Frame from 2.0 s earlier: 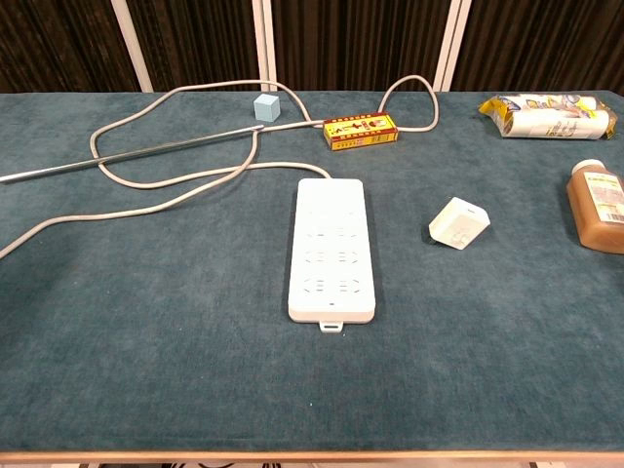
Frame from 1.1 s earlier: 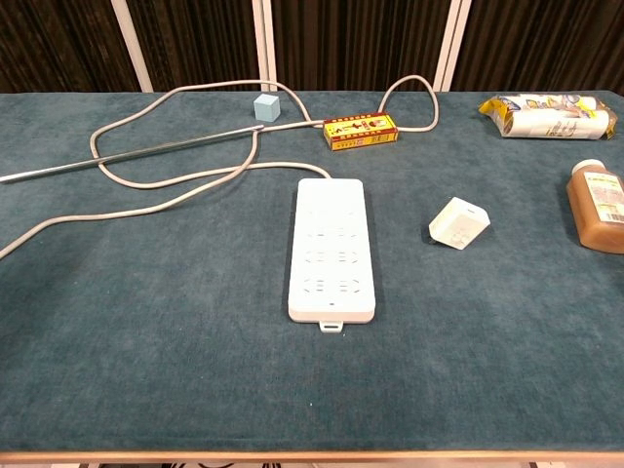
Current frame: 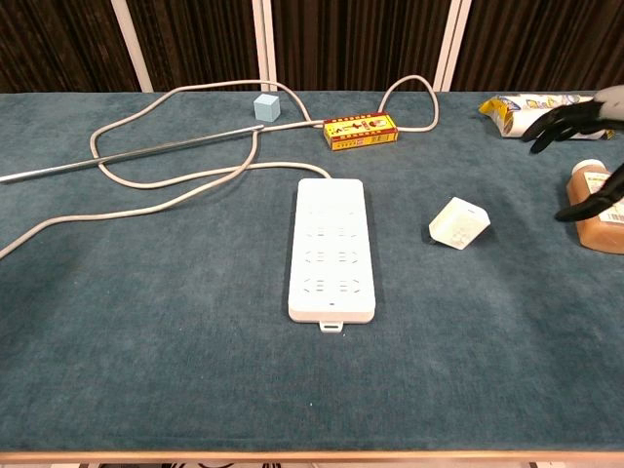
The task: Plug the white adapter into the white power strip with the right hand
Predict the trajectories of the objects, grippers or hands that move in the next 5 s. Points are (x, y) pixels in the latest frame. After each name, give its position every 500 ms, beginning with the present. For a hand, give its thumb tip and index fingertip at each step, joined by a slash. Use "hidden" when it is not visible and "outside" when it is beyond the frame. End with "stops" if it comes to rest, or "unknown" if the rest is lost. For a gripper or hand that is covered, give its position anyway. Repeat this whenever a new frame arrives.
white adapter: (458, 223) (458, 223) (458, 223) (458, 223) (458, 223) (454, 224) (445, 221) (437, 200) (417, 179) (396, 186) (378, 191)
black five-fingered robot hand: (558, 216)/(532, 150) (473, 225)/(462, 180) (464, 223)/(459, 195) (464, 229)/(460, 203) (460, 231)/(457, 205) (451, 228)/(448, 206) (442, 224)/(437, 202) (434, 204)/(426, 184) (412, 185)/(401, 162) (386, 192)/(381, 164) (364, 195)/(362, 168)

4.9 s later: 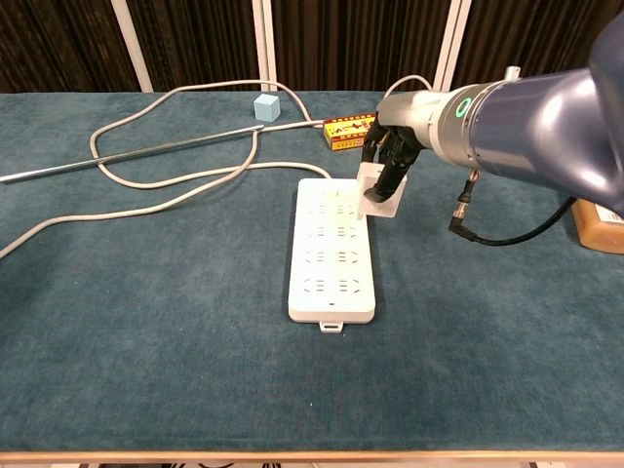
white adapter: (381, 190) (367, 196) (364, 203) (365, 208) (364, 212) (360, 214) (357, 215) (357, 216) (357, 217) stops
black five-fingered robot hand: (367, 194)/(365, 167) (352, 200)/(350, 173) (349, 208)/(348, 179) (351, 212)/(350, 183) (351, 217)/(349, 187) (347, 221)/(345, 190) (344, 224)/(342, 191) (344, 225)/(342, 193) (343, 228)/(341, 194) (342, 231)/(339, 198) (345, 232)/(337, 206)

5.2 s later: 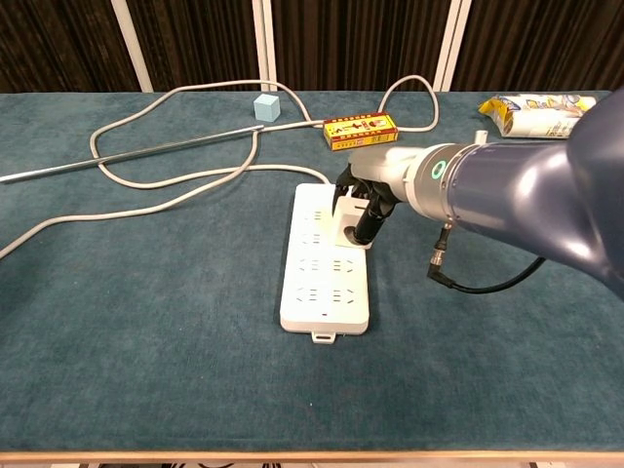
black five-fingered robot hand: (347, 232)/(335, 210) (371, 214)/(353, 188) (397, 158)/(384, 128) (412, 105)/(410, 66) (427, 140)/(426, 108) (424, 136)/(436, 117) (442, 114)/(462, 94) (459, 96)/(465, 90) (409, 121)/(419, 119) (378, 170)/(388, 166) (365, 205)/(371, 199)

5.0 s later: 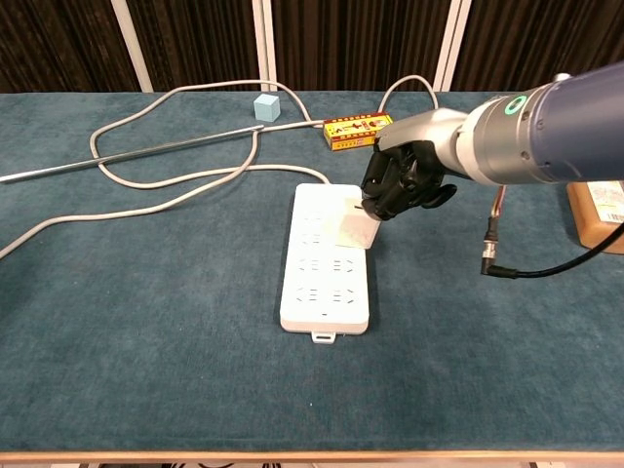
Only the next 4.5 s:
black five-fingered robot hand: (365, 205)/(371, 199) (356, 203)/(364, 195) (345, 207)/(352, 199) (334, 209)/(341, 201) (324, 209)/(331, 200) (320, 210)/(327, 202) (330, 173)/(337, 164) (368, 106)/(373, 94) (463, 48)/(464, 26) outside

